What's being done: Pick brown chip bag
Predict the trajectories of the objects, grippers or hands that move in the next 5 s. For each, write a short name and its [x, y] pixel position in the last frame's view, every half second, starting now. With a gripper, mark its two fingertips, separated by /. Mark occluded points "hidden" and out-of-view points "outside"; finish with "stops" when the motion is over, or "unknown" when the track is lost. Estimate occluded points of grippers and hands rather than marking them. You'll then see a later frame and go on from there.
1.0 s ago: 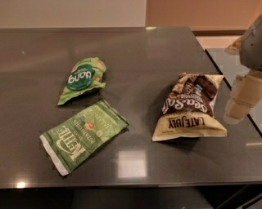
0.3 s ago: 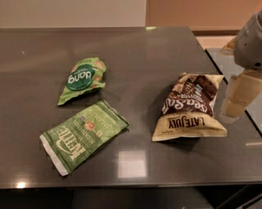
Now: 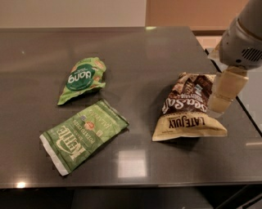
robot gripper: [212, 116]/[208, 57] [195, 111]/[207, 61] [186, 111]/[208, 67] [180, 112]/[212, 75] [176, 114]/[214, 81] [173, 116]/[216, 87] [170, 119]/[218, 92] [168, 124]/[214, 102] [170, 126]/[212, 107] [182, 122]/[202, 113] [190, 117]/[199, 112]

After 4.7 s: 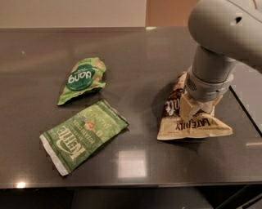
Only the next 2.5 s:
brown chip bag: [192, 107] [196, 105] [198, 101] [198, 96] [196, 88] [194, 82]
robot gripper: [187, 120]/[197, 114] [192, 115]/[199, 110] [193, 107]/[200, 103] [192, 99]/[199, 95] [191, 90]/[198, 86] [190, 84]/[196, 81]

